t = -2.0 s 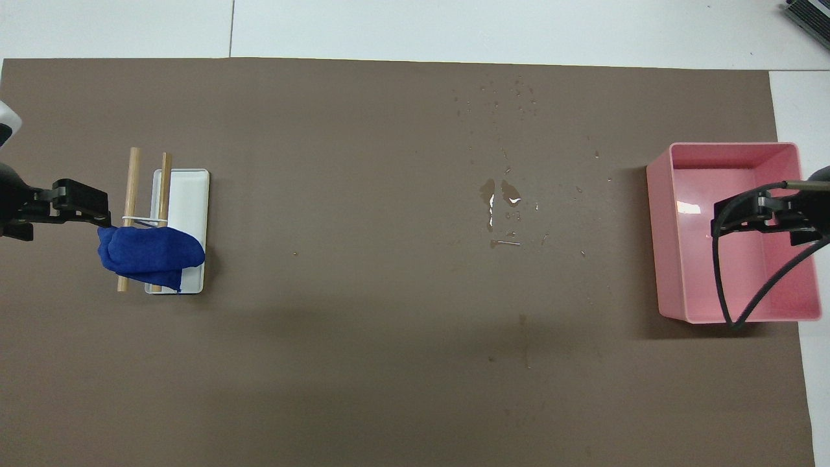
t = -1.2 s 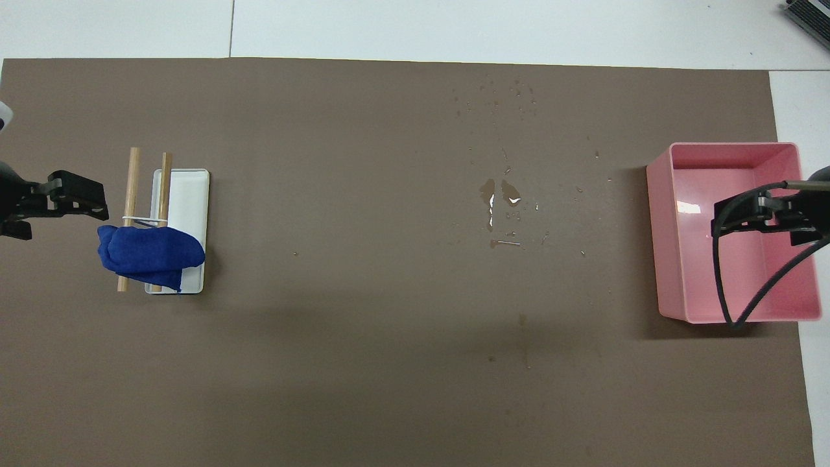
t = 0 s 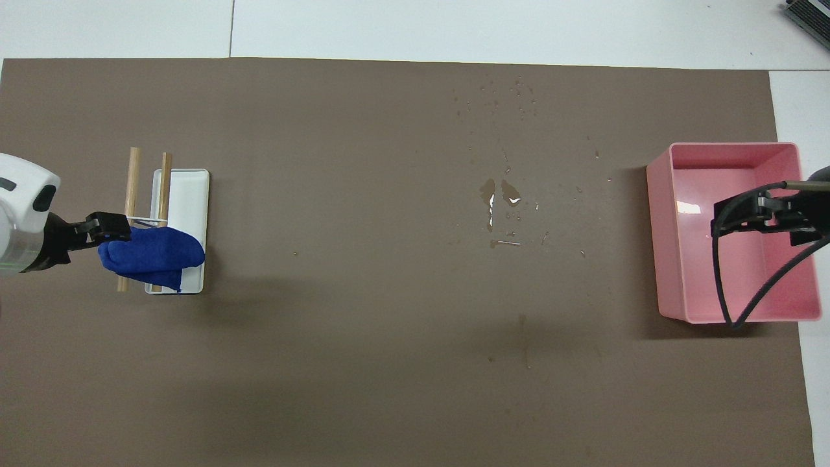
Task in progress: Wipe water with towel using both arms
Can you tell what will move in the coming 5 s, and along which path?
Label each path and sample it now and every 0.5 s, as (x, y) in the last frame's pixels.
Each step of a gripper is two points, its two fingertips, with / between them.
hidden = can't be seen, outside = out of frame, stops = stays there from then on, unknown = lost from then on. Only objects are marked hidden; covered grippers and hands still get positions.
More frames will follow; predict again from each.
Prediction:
blue towel: (152, 254) (152, 254) (152, 254) (153, 257) (150, 253) (136, 231) (184, 222) (291, 228) (373, 224) (432, 217) (446, 197)
robot's left gripper: (122, 233)/(64, 254) (138, 244)/(81, 259) (145, 256)/(96, 268) (131, 259)/(114, 263) (117, 251)/(108, 253) (103, 228)/(94, 232) (172, 213)/(165, 220) (284, 223)/(278, 232) (371, 214)/(368, 225) (427, 198)/(427, 210) (437, 165)/(439, 178)
robot's right gripper: (790, 238)/(716, 230) (790, 238)/(716, 230) (790, 238)/(716, 230) (790, 238)/(716, 230) (788, 242)/(715, 234) (788, 243)/(714, 235) (744, 234)/(675, 226) (656, 234)/(591, 212) (577, 211)/(529, 165) (515, 192)/(475, 136) (485, 220)/(450, 158)

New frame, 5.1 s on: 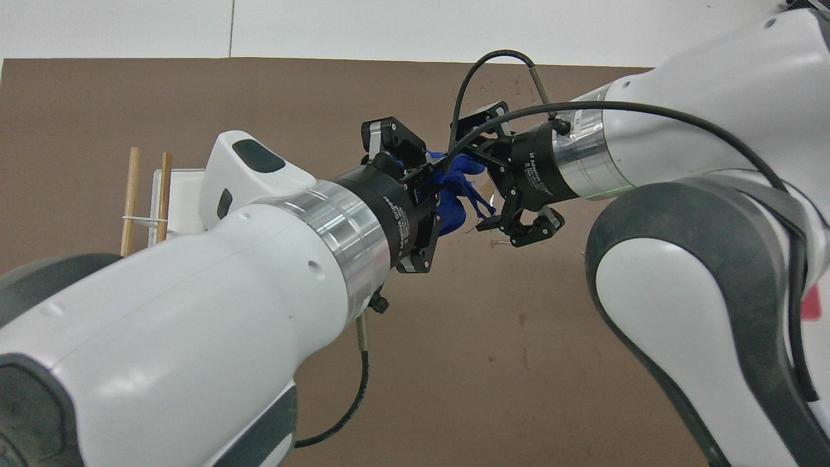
blue towel: (447, 193) (445, 192) (438, 185) (439, 183) (444, 177) (470, 152) (505, 130) (496, 154) (495, 171) (493, 190) (497, 218)
robot's left gripper: (436, 160)/(439, 174) (429, 153)/(433, 166) (428, 152)/(432, 165) (428, 151)/(432, 167) (398, 124)/(412, 189) (271, 137)/(256, 213) (150, 174)/(105, 230) (77, 218)/(8, 249) (75, 199)/(3, 220) (86, 219)/(9, 227) (93, 229)/(17, 232)
robot's right gripper: (480, 223)/(446, 160) (460, 222)/(436, 164) (430, 209)/(415, 162) (427, 190)/(423, 175) (448, 180)/(443, 167) (486, 150)/(482, 138) (515, 128)/(511, 120) (502, 154)/(498, 147) (501, 172)/(496, 165) (500, 189)/(494, 183) (501, 216)/(495, 210)

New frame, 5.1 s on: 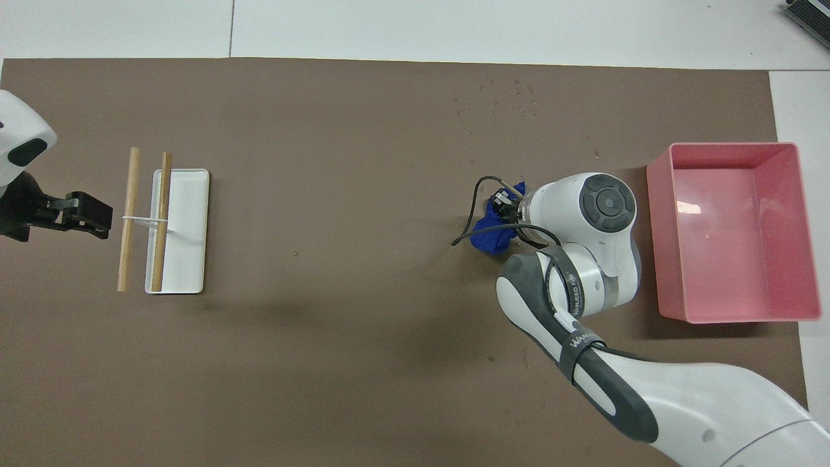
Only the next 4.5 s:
blue towel: (498, 226) (514, 268) (550, 292) (670, 254) (750, 253) (719, 269) (712, 275) stops
robot's left gripper: (100, 230)/(24, 233) (112, 229)/(40, 234) (108, 228)/(37, 232) (117, 229)/(46, 232) (117, 223)/(46, 227) (133, 226)/(62, 230) (138, 224)/(68, 228) (160, 213)/(91, 214) (144, 212)/(74, 215) (145, 213)/(75, 215)
robot's right gripper: (505, 227)/(499, 221) (520, 272)/(513, 266) (546, 297)/(538, 290) (682, 251)/(673, 244) (752, 253)/(743, 249) (731, 271)/(716, 266) (778, 258)/(729, 244) (764, 223)/(701, 211) (786, 210)/(712, 196) (782, 221)/(710, 207)

